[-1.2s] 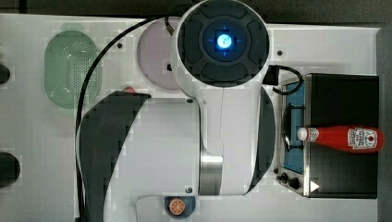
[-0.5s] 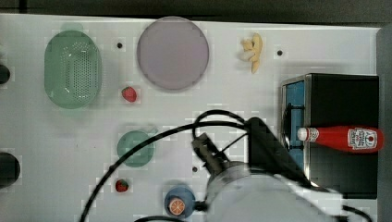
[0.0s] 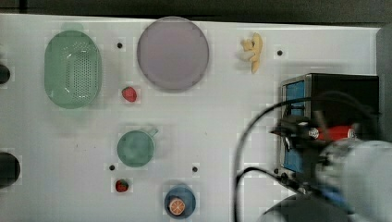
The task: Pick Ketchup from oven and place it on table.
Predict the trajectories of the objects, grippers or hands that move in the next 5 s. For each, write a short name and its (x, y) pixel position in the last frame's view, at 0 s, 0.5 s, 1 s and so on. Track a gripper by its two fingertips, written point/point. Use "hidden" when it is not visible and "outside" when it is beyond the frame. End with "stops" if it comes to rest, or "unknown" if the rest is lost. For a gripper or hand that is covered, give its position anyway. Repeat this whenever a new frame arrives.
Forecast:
red ketchup bottle: (343, 138) (343, 138) (343, 138) (344, 137) (345, 137) (348, 135) (352, 124) hidden hidden hidden hidden
gripper: (304, 176)/(287, 133) (352, 166)/(349, 127) (359, 156)/(360, 122) (347, 152)/(349, 122) (351, 154)/(354, 125) (352, 149)/(355, 126) (367, 139)/(363, 113) (302, 96)/(286, 64) (198, 96)/(177, 75) (185, 132)/(170, 116) (208, 141)/(198, 126)

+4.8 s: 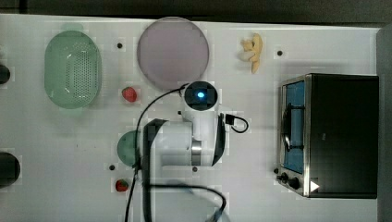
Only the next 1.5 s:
gripper: (203, 138)/(191, 123) (211, 146)/(198, 127) (201, 126)/(185, 104) (208, 121)/(182, 86)

